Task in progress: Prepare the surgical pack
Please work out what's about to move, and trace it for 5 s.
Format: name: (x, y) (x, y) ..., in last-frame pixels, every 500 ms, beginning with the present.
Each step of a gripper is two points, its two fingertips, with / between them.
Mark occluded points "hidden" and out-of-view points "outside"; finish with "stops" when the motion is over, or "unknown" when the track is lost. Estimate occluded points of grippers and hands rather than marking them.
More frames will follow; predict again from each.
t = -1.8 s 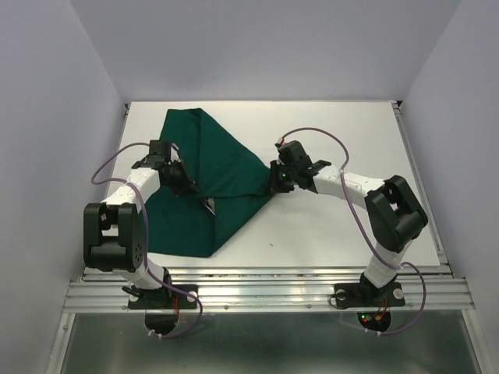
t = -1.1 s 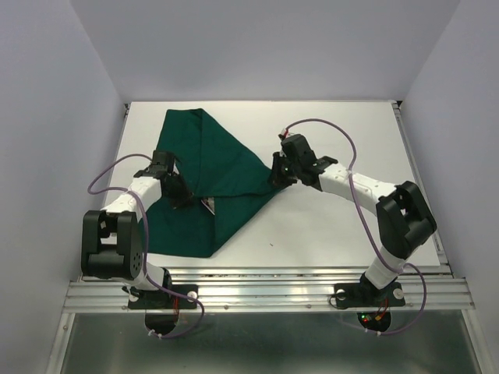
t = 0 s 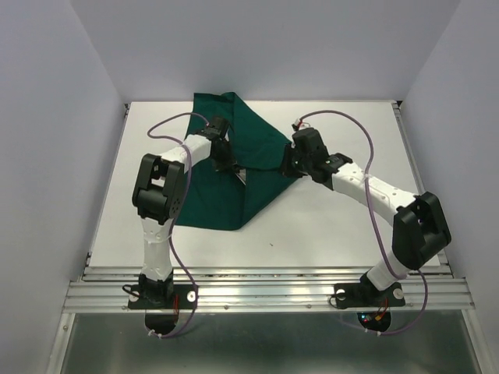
green surgical drape: (233, 166) (233, 166) (228, 169) (223, 171) (223, 170) (226, 169) (234, 166) (242, 163) (246, 159) (246, 156) (250, 152)
metal instrument tray: (244, 174) (244, 174) (236, 179) (230, 184) (230, 184) (230, 184) hidden hidden hidden hidden hidden
left gripper: (233, 167)/(236, 164) (214, 180)/(218, 178) (181, 198)/(195, 187) (153, 214)/(175, 196) (150, 217)/(165, 201) (165, 201)/(169, 195) (199, 179)/(203, 175) (233, 158)/(236, 155) (257, 148)/(261, 146) (267, 157)/(271, 154) (268, 150)/(271, 148)
right gripper: (281, 171)/(284, 175) (313, 138)/(315, 141) (305, 159)/(308, 162) (299, 175)/(302, 178) (299, 171)/(302, 174) (299, 170)/(302, 173) (294, 172)/(297, 176) (290, 175)/(293, 178) (286, 177)/(290, 180) stops

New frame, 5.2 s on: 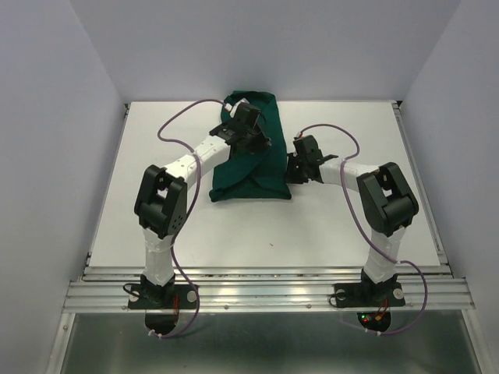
green surgical drape: (252, 150) (252, 150) (253, 149) (253, 149) (253, 149) (253, 148) (254, 149) (254, 149) (256, 150) (263, 153) (269, 157)
left gripper: (267, 146)/(271, 144) (247, 148)/(255, 143) (226, 149)/(239, 142) (211, 165)/(226, 157) (211, 184)/(218, 178) (214, 187)/(217, 184) (215, 185)/(218, 182) (213, 178)/(216, 176) (215, 175)/(219, 173) (237, 190)/(240, 187) (252, 199)/(255, 197)
right gripper: (285, 179)/(288, 182) (285, 169)/(293, 174) (285, 159)/(297, 166) (285, 154)/(295, 163) (285, 155)/(289, 161) (283, 146)/(285, 149) (283, 149)/(286, 152) (293, 158)/(295, 161) (306, 161)/(308, 163) (316, 155)/(319, 158) (324, 149)/(327, 152)

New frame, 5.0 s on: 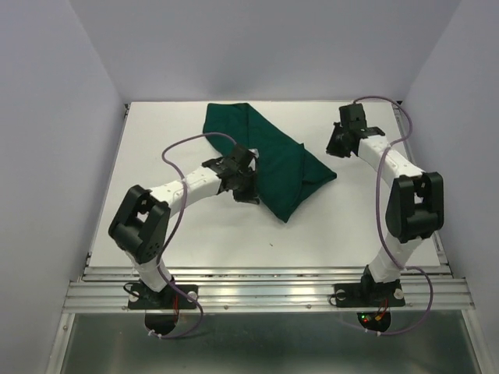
green surgical drape: (269, 157) (269, 157) (269, 157) (269, 157) (264, 161) (256, 167) (248, 173) (242, 178) (245, 178) (261, 181) (273, 185)
left gripper: (257, 203)/(260, 201) (225, 176)/(233, 172) (216, 164)/(225, 156) (220, 160)/(225, 154) (219, 167)/(223, 163) (204, 178)/(210, 171) (176, 185)/(189, 172) (156, 188)/(171, 172) (174, 173)/(178, 168) (228, 155)/(231, 152) (288, 156)/(291, 153)
right gripper: (326, 150)/(329, 153) (301, 184)/(304, 188) (294, 200)/(297, 204) (306, 191)/(309, 195) (316, 194)/(319, 197) (317, 198)/(320, 200) (310, 188)/(314, 191) (306, 180)/(309, 183) (306, 181)/(309, 184) (305, 185)/(308, 188) (303, 185)/(306, 188)

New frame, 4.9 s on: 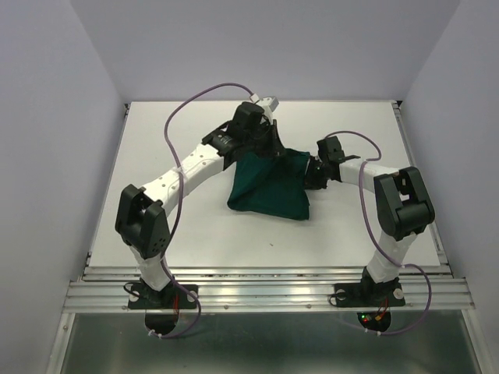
green surgical drape: (272, 185) (278, 185) (280, 195) (278, 198) (276, 199) (276, 200) (266, 201) (254, 196) stops
left gripper: (281, 156)/(285, 153) (314, 158)/(318, 156) (318, 163)/(322, 161) (316, 161)/(331, 154) (246, 150)/(250, 147) (216, 219)/(219, 216) (231, 199)/(234, 196) (226, 183)/(229, 180) (225, 183)/(228, 180) (224, 183)/(227, 179) (222, 181)/(225, 178)
right gripper: (303, 185)/(306, 188) (302, 185)/(305, 189) (311, 184)/(315, 187) (313, 184)/(317, 187) (313, 184)/(317, 187) (314, 185)/(317, 189) (303, 193)/(306, 196) (299, 196)/(307, 203) (302, 191)/(316, 204) (293, 206)/(301, 218) (283, 221)/(287, 226)

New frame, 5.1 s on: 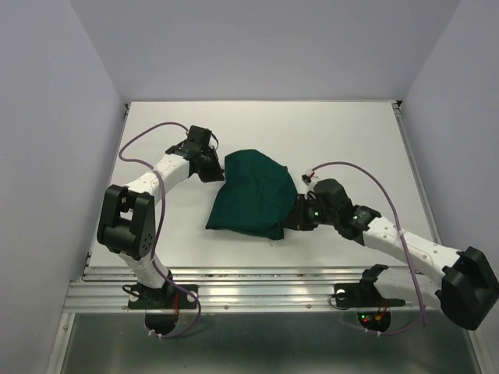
green surgical drape: (254, 196) (254, 196) (254, 196) (254, 196) (254, 196) (254, 196) (254, 196) (254, 195) (258, 195) (267, 200) (274, 204)
left gripper: (221, 181)/(225, 178) (221, 181)/(224, 178) (220, 180)/(223, 177) (219, 179)/(222, 177) (218, 179)/(221, 176) (216, 179)/(219, 176) (213, 178)/(217, 176) (212, 177)/(216, 175) (215, 170)/(218, 168) (225, 164)/(228, 162) (241, 168)/(245, 166)
right gripper: (282, 223)/(285, 227) (283, 224)/(286, 227) (276, 229)/(279, 233) (272, 230)/(275, 234) (286, 223)/(289, 226) (291, 213)/(300, 222) (288, 206)/(298, 217) (291, 194)/(294, 197) (300, 188)/(303, 191) (311, 210)/(313, 213) (314, 223)/(316, 227)

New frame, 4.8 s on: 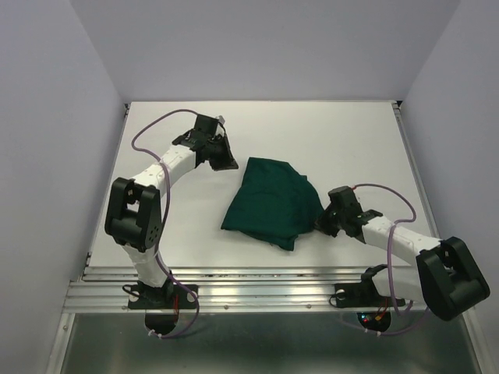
left gripper: (235, 169)/(239, 167) (254, 167)/(257, 164) (257, 160)/(260, 158) (240, 147)/(243, 144) (234, 162)/(238, 159) (234, 165)/(237, 162) (237, 178)/(240, 175) (242, 206)/(245, 204) (244, 216)/(247, 213) (247, 210)/(250, 208) (264, 226)/(267, 224)
right gripper: (314, 223)/(317, 227) (314, 223)/(316, 227) (314, 216)/(319, 221) (300, 175)/(310, 186) (270, 162)/(273, 164) (281, 175)/(284, 177) (284, 168)/(288, 170) (284, 166)/(287, 168) (270, 165)/(273, 167) (275, 158)/(278, 160) (294, 177)/(297, 180)

